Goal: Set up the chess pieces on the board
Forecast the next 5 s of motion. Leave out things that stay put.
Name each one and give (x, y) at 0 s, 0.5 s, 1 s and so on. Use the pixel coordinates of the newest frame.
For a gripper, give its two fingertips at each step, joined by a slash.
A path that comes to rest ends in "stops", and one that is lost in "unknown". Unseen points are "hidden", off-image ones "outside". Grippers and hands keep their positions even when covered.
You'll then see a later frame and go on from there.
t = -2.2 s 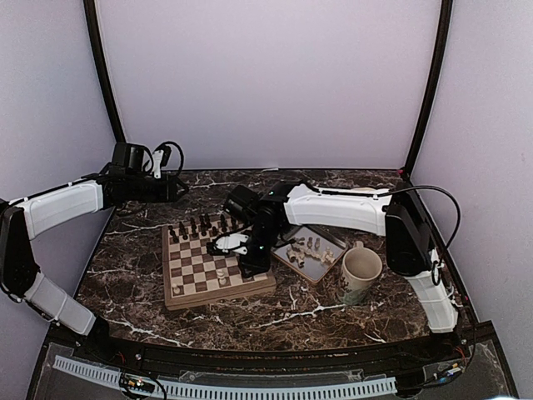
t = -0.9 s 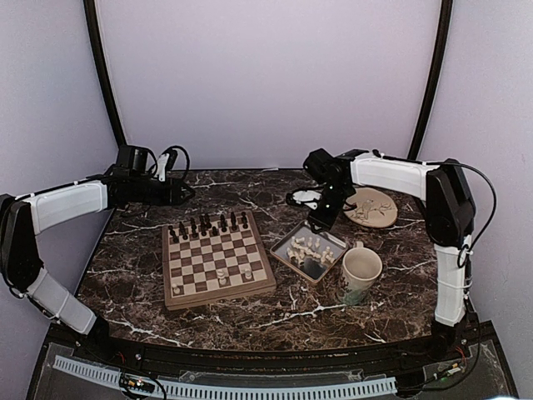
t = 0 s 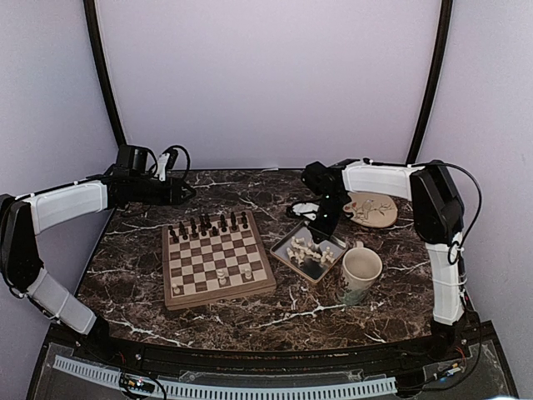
white chess pawn: (317, 243) hidden hidden hidden hidden hidden (257, 263) stops
robot's right gripper: (317, 241)/(318, 239) (323, 231)/(324, 229) (299, 224)/(300, 221) (266, 249)/(266, 246) (255, 261)/(255, 257) (256, 265)/(257, 261) (255, 265)/(256, 260) (255, 264)/(257, 253) (293, 221)/(297, 213) (300, 233)/(305, 225) (305, 241)/(310, 234)

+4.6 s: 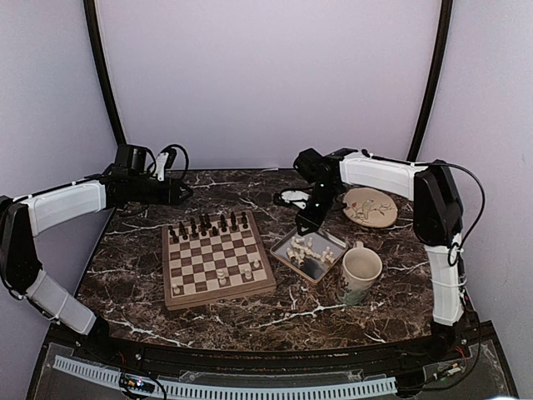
white chess pawn: (310, 242) (310, 242) (310, 242) (310, 242) (298, 236) (268, 229) (241, 249) (241, 260) (244, 265) stops
robot's left gripper: (181, 193)/(192, 193) (182, 193)/(192, 193) (182, 193)/(192, 193) (182, 193)/(192, 193) (182, 193)/(192, 193) (172, 183)/(183, 183) (166, 180)/(178, 180) (167, 183)/(179, 182) (168, 185)/(179, 185) (168, 187)/(180, 186) (196, 178)/(207, 180)
robot's right gripper: (300, 234)/(305, 227) (306, 242)/(311, 234) (309, 241)/(312, 236) (312, 241)/(313, 239) (315, 225)/(317, 224) (268, 225)/(269, 222) (244, 251)/(244, 248) (245, 260)/(245, 257) (246, 266)/(246, 263) (245, 266)/(244, 259) (258, 230)/(258, 221)

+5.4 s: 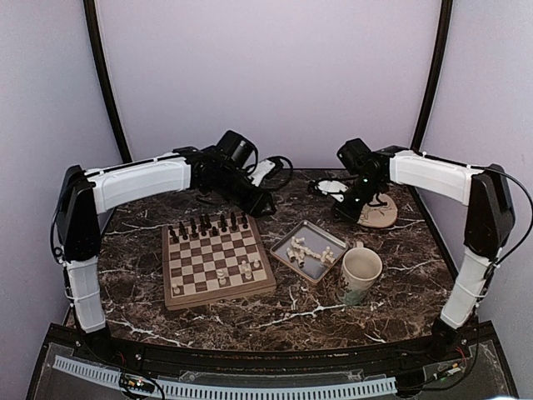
white chess pawn: (301, 255) hidden hidden (301, 255) (301, 255) (301, 248) (301, 241) hidden hidden hidden hidden
robot's left gripper: (265, 206)/(274, 213) (299, 245)/(306, 255) (296, 247)/(304, 256) (300, 246)/(306, 253) (302, 251)/(304, 254) (304, 248)/(306, 250) (292, 229)/(294, 231) (253, 232)/(255, 235) (232, 257)/(234, 260) (234, 260)/(236, 263) (234, 263)/(236, 266)
robot's right gripper: (331, 223)/(334, 217) (334, 224)/(338, 219) (333, 227)/(336, 222) (333, 228)/(336, 224) (333, 229)/(337, 224) (333, 230)/(337, 225) (341, 210)/(345, 204) (345, 223)/(350, 218) (344, 224)/(348, 219) (342, 226)/(346, 221) (341, 227)/(345, 222)

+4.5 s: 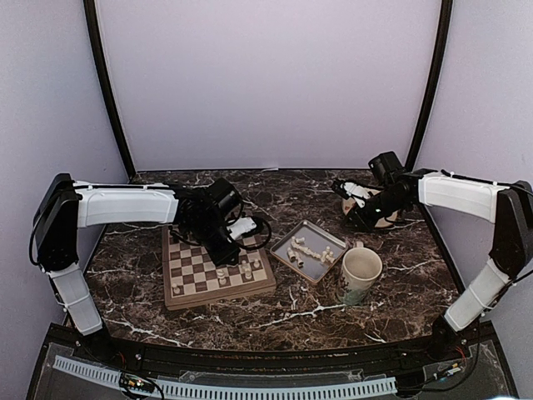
white chess pawn: (327, 251) (327, 251) (327, 251) (327, 251) (327, 251) (327, 251) (327, 251) (327, 251) (326, 248) (319, 236) (289, 216)
robot's left gripper: (234, 260)/(236, 263) (234, 263)/(236, 266) (233, 267)/(235, 271) (232, 266)/(236, 272) (237, 245)/(242, 252) (253, 218)/(260, 223) (255, 222)/(262, 228) (253, 224)/(261, 229) (253, 224)/(260, 230) (249, 224)/(256, 229) (198, 197)/(208, 201)
robot's right gripper: (342, 226)/(346, 221) (341, 227)/(345, 222) (340, 228)/(344, 223) (341, 228)/(344, 223) (339, 221)/(342, 216) (328, 242)/(330, 237) (327, 246)/(330, 241) (325, 250)/(328, 245) (328, 250)/(329, 247) (321, 235)/(322, 232) (290, 214)/(291, 211)

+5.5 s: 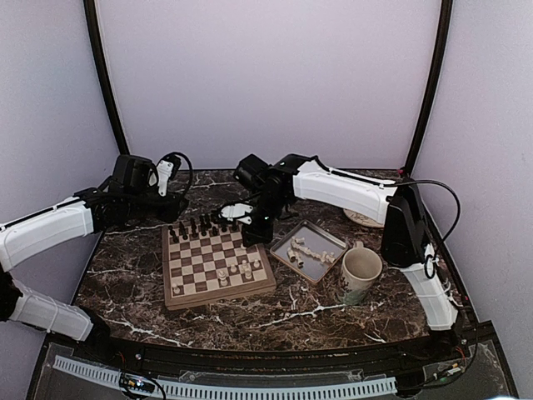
white chess pawn: (244, 246) (245, 256) (246, 258) (246, 258) (246, 258) (246, 258) hidden hidden hidden (222, 270) (222, 270)
robot's left gripper: (175, 199)/(187, 203) (177, 198)/(189, 202) (194, 209)/(204, 214) (239, 222)/(247, 229) (243, 245)/(250, 252) (243, 253)/(248, 259) (245, 249)/(247, 252) (217, 247)/(220, 249) (217, 264)/(219, 266) (220, 269)/(222, 272) (222, 267)/(225, 270)
robot's right gripper: (247, 245)/(247, 242) (245, 254)/(246, 248) (256, 239)/(258, 231) (323, 225)/(326, 219) (321, 222)/(325, 215) (321, 226)/(324, 220) (321, 226)/(324, 220) (321, 226)/(324, 220) (320, 230)/(323, 223) stops

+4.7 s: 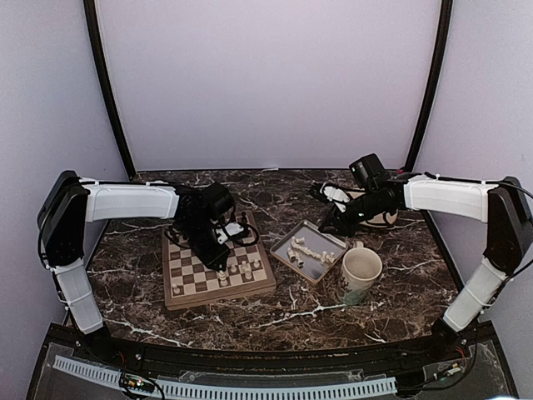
white chess pawn: (323, 256) (323, 256) (323, 256) (323, 256) (323, 256) (323, 256) (323, 256) (323, 256) (322, 255) (317, 246) (287, 234)
robot's left gripper: (221, 268)/(223, 271) (222, 267)/(225, 270) (222, 267)/(225, 270) (222, 267)/(226, 271) (220, 266)/(225, 270) (232, 230)/(239, 237) (250, 216)/(257, 223) (250, 217)/(257, 223) (250, 218)/(257, 224) (252, 217)/(258, 223) (200, 170)/(210, 173)
robot's right gripper: (320, 230)/(323, 224) (320, 230)/(323, 224) (320, 232)/(323, 225) (320, 233)/(323, 227) (319, 232)/(322, 226) (321, 223)/(324, 217) (318, 253)/(321, 245) (325, 255)/(327, 249) (324, 254)/(325, 251) (321, 244)/(322, 241) (295, 217)/(296, 214)

